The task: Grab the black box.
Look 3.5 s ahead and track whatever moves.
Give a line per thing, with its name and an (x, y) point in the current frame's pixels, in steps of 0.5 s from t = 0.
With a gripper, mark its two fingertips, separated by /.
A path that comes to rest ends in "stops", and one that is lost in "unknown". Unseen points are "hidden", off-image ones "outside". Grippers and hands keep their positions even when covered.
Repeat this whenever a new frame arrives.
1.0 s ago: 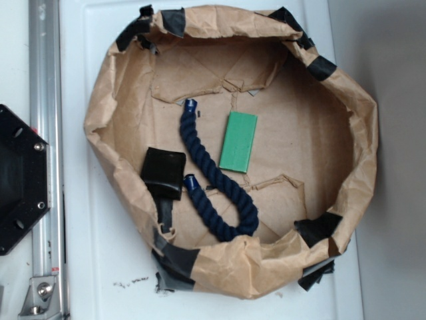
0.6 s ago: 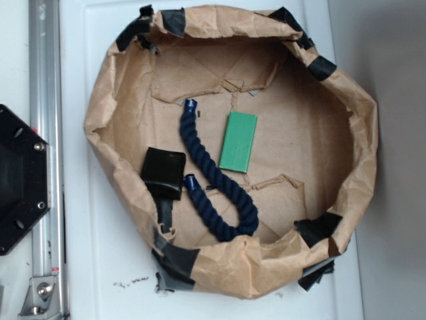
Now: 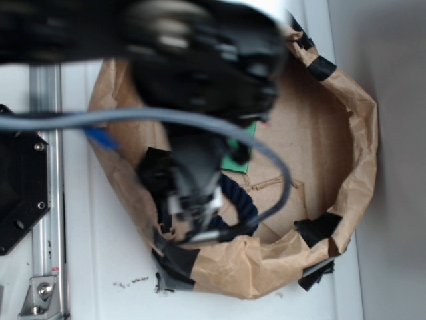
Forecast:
black robot gripper: (164, 171)/(234, 153) (178, 168)/(240, 157) (164, 170)/(224, 159) (150, 171)/(207, 162) (143, 168)/(198, 160) (149, 159)/(199, 150) (154, 149)/(200, 141) (158, 141)/(201, 133)

